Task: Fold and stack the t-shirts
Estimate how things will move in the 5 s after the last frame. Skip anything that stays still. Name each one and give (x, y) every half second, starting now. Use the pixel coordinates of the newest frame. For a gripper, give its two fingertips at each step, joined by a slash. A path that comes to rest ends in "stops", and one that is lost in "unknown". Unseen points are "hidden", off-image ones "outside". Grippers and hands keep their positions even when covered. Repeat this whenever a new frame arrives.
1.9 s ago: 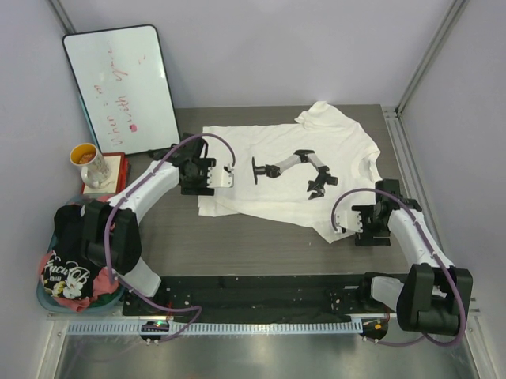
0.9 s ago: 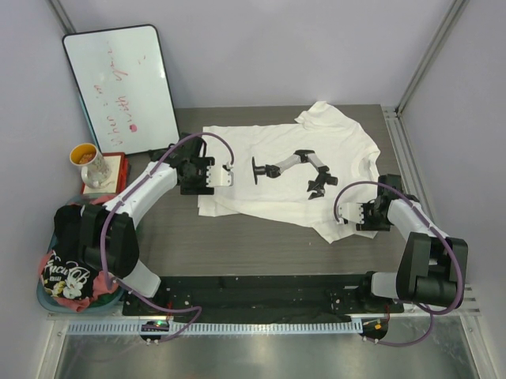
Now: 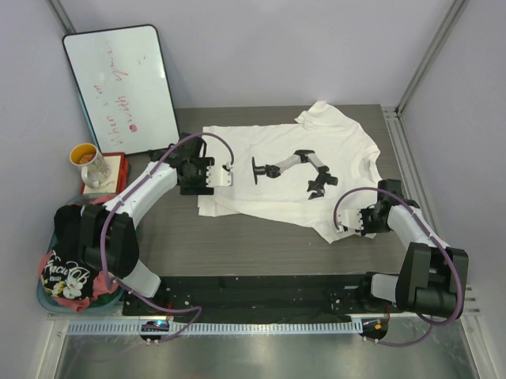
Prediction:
white t-shirt with robot arm print: (293, 171) (293, 171) (293, 171) (293, 171) (293, 171) (293, 171) (293, 169) (293, 167) (293, 165) (293, 162) (293, 160)
robot's left gripper: (194, 172)/(194, 189) (195, 178)/(194, 196) (201, 193)/(199, 207) (200, 187)/(199, 199) (201, 189)/(201, 191) (201, 191)/(201, 191) (194, 186)/(194, 186) (190, 190)/(190, 190) stops
robot's right gripper: (373, 225)/(373, 223) (375, 211)/(375, 211) (375, 209)/(375, 209) (374, 208)/(374, 208) (373, 208)/(373, 208) (374, 208)/(374, 208) (377, 196)/(377, 196) (383, 192)/(383, 192) (389, 176)/(389, 176) (386, 157)/(386, 157) (380, 140)/(380, 140)

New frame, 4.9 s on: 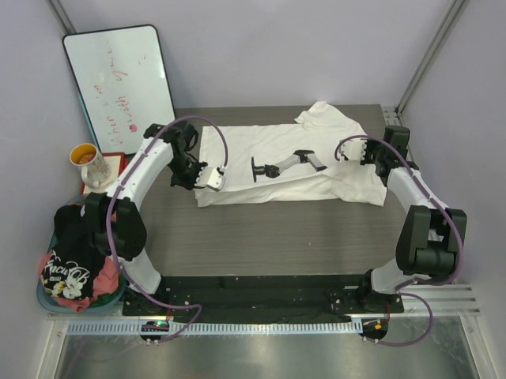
robot's left gripper: (191, 190)/(191, 190) (190, 191)/(190, 191) (190, 193)/(190, 193) (190, 192)/(190, 192) (191, 185)/(191, 185) (192, 182)/(192, 182) (193, 178)/(193, 178) (191, 165)/(192, 179) (188, 155)/(189, 164) (200, 167)/(200, 167) (201, 178)/(201, 178)
robot's right gripper: (380, 142)/(380, 142) (379, 137)/(379, 137) (375, 136)/(375, 136) (369, 130)/(369, 130) (367, 127)/(367, 127) (368, 127)/(368, 127) (367, 130)/(367, 130) (371, 134)/(374, 121) (378, 139)/(381, 132) (347, 156)/(347, 151) (335, 166)/(337, 157)

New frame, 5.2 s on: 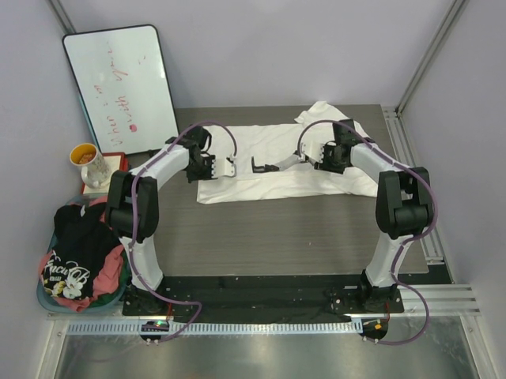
robot's left gripper: (200, 179)/(200, 179) (200, 179)/(200, 179) (200, 178)/(200, 178) (200, 177)/(200, 177) (200, 177)/(200, 177) (201, 176)/(201, 176) (201, 175)/(201, 175) (202, 174)/(202, 174) (207, 175)/(207, 175) (210, 189)/(210, 189) (213, 187)/(213, 187)
robot's right gripper: (331, 169)/(332, 159) (326, 175)/(327, 165) (326, 176)/(327, 165) (325, 176)/(326, 167) (325, 169)/(325, 169) (324, 151)/(324, 151) (311, 143)/(312, 133) (318, 142)/(321, 125) (360, 149)/(360, 149) (352, 165)/(352, 165) (352, 170)/(352, 170)

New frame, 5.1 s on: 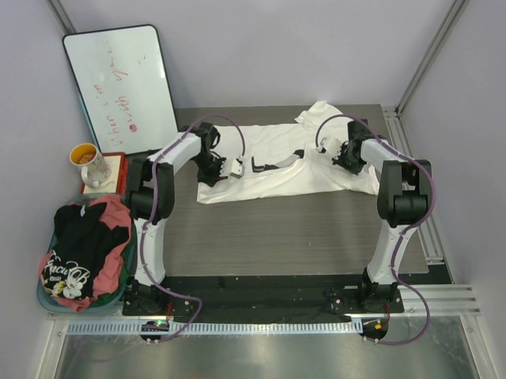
robot's left gripper: (213, 186)/(213, 186) (213, 179)/(213, 179) (211, 171)/(211, 171) (208, 177)/(208, 177) (207, 168)/(207, 168) (214, 177)/(214, 177) (216, 186)/(216, 186) (214, 187)/(214, 187) (213, 186)/(213, 186) (208, 183)/(208, 187) (204, 195)/(203, 200)
robot's right gripper: (352, 171)/(352, 171) (353, 172)/(353, 172) (355, 172)/(355, 172) (363, 169)/(365, 164) (365, 166)/(367, 162) (372, 180)/(373, 178) (370, 187)/(370, 186) (375, 182)/(375, 181) (379, 179)/(380, 177) (379, 179)/(383, 167) (376, 198)/(377, 184)

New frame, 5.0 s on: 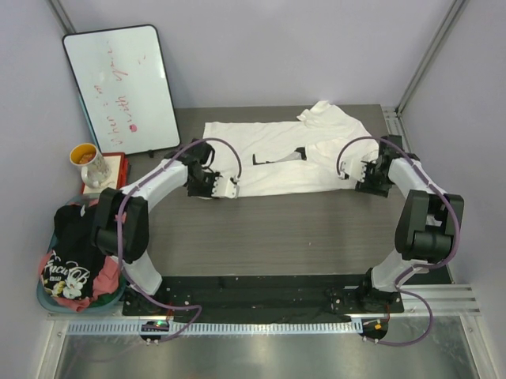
white t-shirt with robot arm print: (293, 154) (293, 154) (293, 154) (293, 156) (293, 164) (293, 164) (290, 174) (288, 184) (285, 194) (282, 202) (282, 202)
robot's left gripper: (204, 189)/(203, 194) (205, 199)/(204, 204) (205, 200)/(205, 200) (201, 207)/(201, 207) (191, 218)/(190, 221) (201, 191)/(199, 206) (204, 182)/(204, 186) (196, 206)/(196, 206) (188, 235)/(188, 235) (191, 225)/(182, 245) (176, 162)/(180, 183)
robot's right gripper: (377, 193)/(379, 179) (372, 200)/(374, 187) (370, 187)/(370, 181) (368, 192)/(368, 192) (369, 208)/(369, 208) (368, 209)/(368, 209) (368, 208)/(368, 208) (368, 211)/(368, 211) (371, 228)/(371, 228) (374, 239)/(369, 221) (348, 162)/(356, 149)

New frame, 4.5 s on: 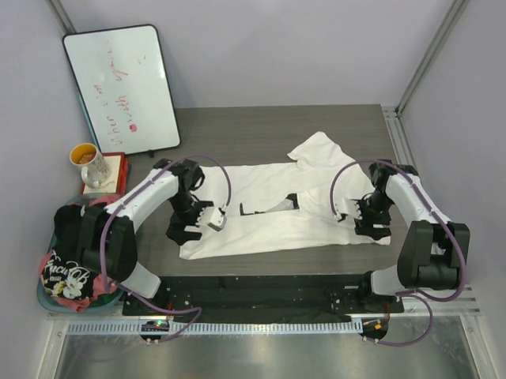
robot's left gripper: (191, 225)/(182, 245) (176, 162)/(180, 183) (185, 145)/(189, 166) (195, 153)/(198, 173) (194, 157)/(198, 178) (194, 155)/(198, 176) (196, 150)/(198, 170) (189, 154)/(190, 173) (191, 166)/(191, 171) (191, 170)/(191, 170) (187, 158)/(187, 158)
robot's right gripper: (374, 239)/(369, 221) (348, 162)/(356, 149) (334, 141)/(345, 134) (311, 138)/(322, 133) (315, 133)/(319, 131) (318, 132)/(318, 132) (318, 136)/(318, 136) (318, 137)/(318, 137) (317, 137)/(317, 137) (319, 131)/(319, 131) (324, 119)/(324, 119)

